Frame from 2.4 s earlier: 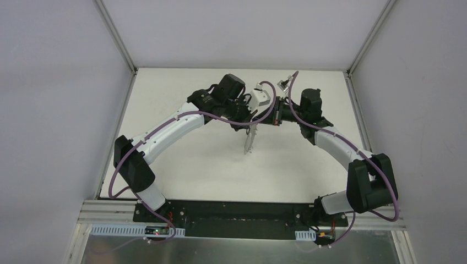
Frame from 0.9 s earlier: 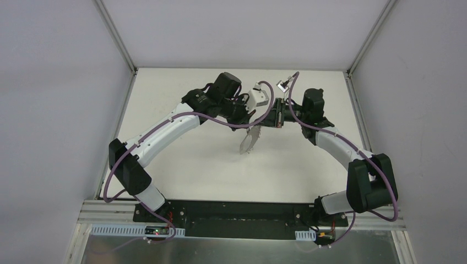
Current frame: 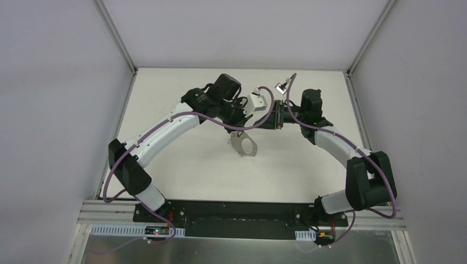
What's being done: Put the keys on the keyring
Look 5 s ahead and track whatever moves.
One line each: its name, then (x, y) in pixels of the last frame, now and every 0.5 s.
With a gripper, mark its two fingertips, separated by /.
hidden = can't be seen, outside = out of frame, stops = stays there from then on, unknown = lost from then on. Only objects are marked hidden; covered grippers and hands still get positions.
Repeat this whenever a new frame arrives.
metal plate with keyrings: (243, 143) (245, 142) (254, 137) (254, 145) (253, 153) stops
key with black tag: (240, 132) (234, 134) (247, 122) (242, 132) (237, 142) (237, 145) stops
robot's left gripper: (243, 130)/(243, 130) (238, 130)/(238, 130) (247, 118)/(247, 118) (244, 131)/(244, 131) (237, 140)/(237, 140) (231, 139)/(233, 139) (228, 138)/(232, 139) (220, 127)/(225, 131) (196, 113)/(211, 122) (183, 122)/(201, 133) (164, 122)/(185, 132)
robot's right gripper: (253, 125)/(254, 124) (264, 117)/(266, 117) (274, 110)/(277, 109) (278, 108)/(280, 108) (278, 109)/(280, 109) (278, 109)/(280, 109) (278, 109)/(280, 109) (281, 107)/(286, 106) (284, 106)/(296, 102) (265, 131)/(277, 121) (269, 131)/(282, 119)

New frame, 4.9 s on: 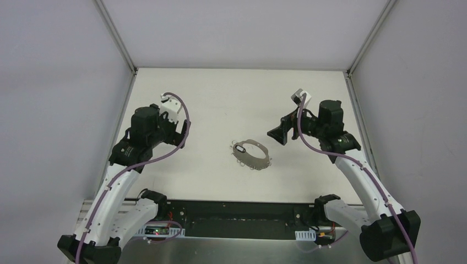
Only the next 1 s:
robot's right gripper: (268, 132)/(280, 120) (279, 124)/(295, 117) (290, 119)/(308, 114)

